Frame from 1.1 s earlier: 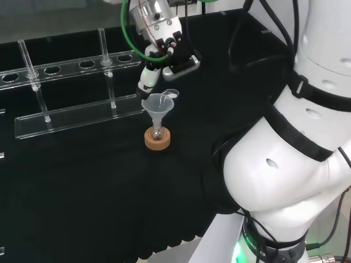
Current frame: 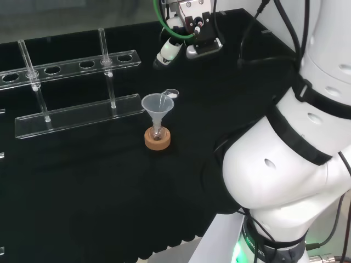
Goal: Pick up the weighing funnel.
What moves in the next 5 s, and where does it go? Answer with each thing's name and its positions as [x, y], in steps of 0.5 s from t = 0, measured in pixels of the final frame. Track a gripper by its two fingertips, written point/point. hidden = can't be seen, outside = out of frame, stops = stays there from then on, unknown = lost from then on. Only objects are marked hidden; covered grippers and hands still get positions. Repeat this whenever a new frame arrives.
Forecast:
robot gripper: [157, 66]/[161, 57] [173, 60]/[175, 49] [175, 73]/[175, 59] [175, 81]/[173, 65] [175, 90]/[172, 74] [174, 95]/[171, 80] [173, 98]/[171, 83] [173, 100]/[171, 86] [171, 101]/[169, 87] [170, 102]/[168, 89] [170, 101]/[169, 91]

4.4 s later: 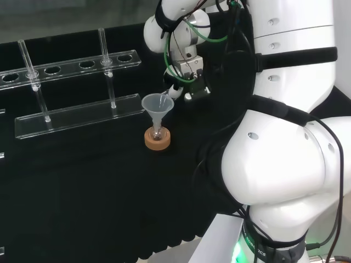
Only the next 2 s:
small glass weighing funnel with white powder: [167, 95] [167, 95] [166, 95] [169, 86] [171, 77]
robot gripper: [169, 102]/[167, 89] [170, 101]/[169, 91] [171, 101]/[170, 93] [174, 93]/[173, 84] [177, 84]/[176, 76]

